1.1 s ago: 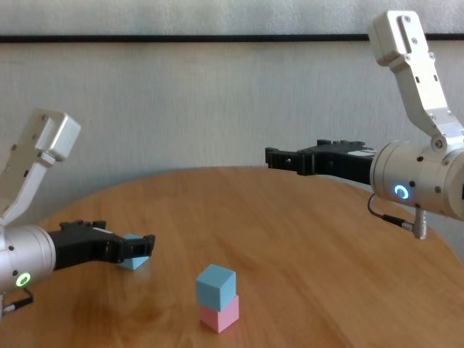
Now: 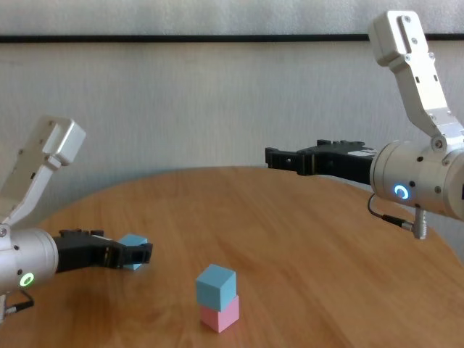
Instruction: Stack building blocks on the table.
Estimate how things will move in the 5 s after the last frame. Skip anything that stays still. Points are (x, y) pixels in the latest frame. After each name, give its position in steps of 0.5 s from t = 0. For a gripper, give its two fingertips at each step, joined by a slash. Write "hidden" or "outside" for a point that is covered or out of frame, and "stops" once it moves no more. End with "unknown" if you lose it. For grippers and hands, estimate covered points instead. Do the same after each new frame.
light blue cube: (132, 252) (132, 252) (131, 251) (126, 250) (122, 247) (127, 240) (159, 235) (190, 230) (206, 246) (214, 249) (213, 251)
robot's left gripper: (101, 234)/(146, 247) (102, 238)/(147, 251) (105, 239)/(145, 251) (111, 240)/(138, 248) (116, 238)/(134, 244) (113, 226)/(131, 232) (136, 201)/(153, 209) (187, 208)/(203, 219) (209, 229)/(225, 241) (217, 234)/(232, 248) (218, 234)/(233, 247)

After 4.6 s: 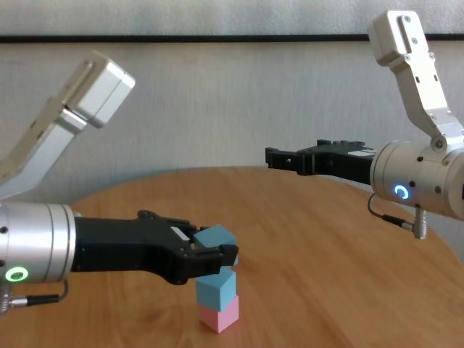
light blue cube: (215, 249) (212, 251) (208, 256) (211, 258) (215, 259) (213, 262) stops
robot's left gripper: (217, 234)/(233, 248) (217, 234)/(232, 248) (212, 239)/(227, 253) (215, 241)/(229, 255) (218, 243)/(232, 257) (217, 246)/(231, 259) (216, 245)/(232, 260) (214, 241)/(239, 265) (214, 237)/(246, 272) (207, 229)/(242, 265) (206, 218)/(242, 251)

